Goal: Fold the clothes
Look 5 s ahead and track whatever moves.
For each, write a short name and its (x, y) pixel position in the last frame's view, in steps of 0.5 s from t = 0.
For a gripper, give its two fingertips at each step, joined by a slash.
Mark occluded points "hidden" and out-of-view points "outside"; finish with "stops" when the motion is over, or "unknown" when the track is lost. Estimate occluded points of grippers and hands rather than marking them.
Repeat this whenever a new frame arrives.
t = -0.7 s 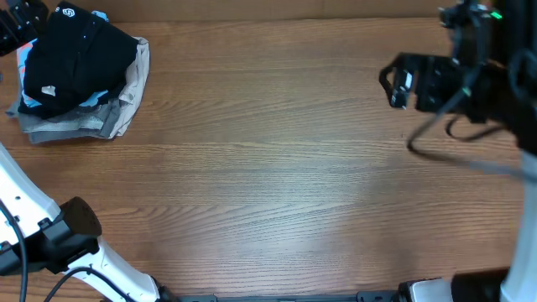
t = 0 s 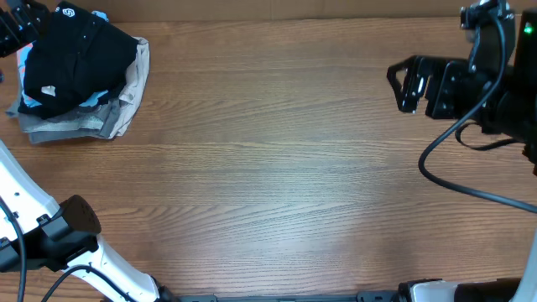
robot's left gripper: (5, 36)/(43, 10) (5, 36)/(43, 10) (5, 36)/(43, 10) (5, 36)/(43, 10) (5, 36)/(43, 10) (5, 36)/(43, 10) (14, 38)/(53, 13) (135, 123)/(182, 118) (130, 132)/(182, 143) (133, 166)/(181, 170) (137, 178)/(180, 175)
robot's right gripper: (391, 78)/(447, 75) (385, 102)/(437, 94) (385, 161)/(429, 157) (384, 172)/(426, 169) stops

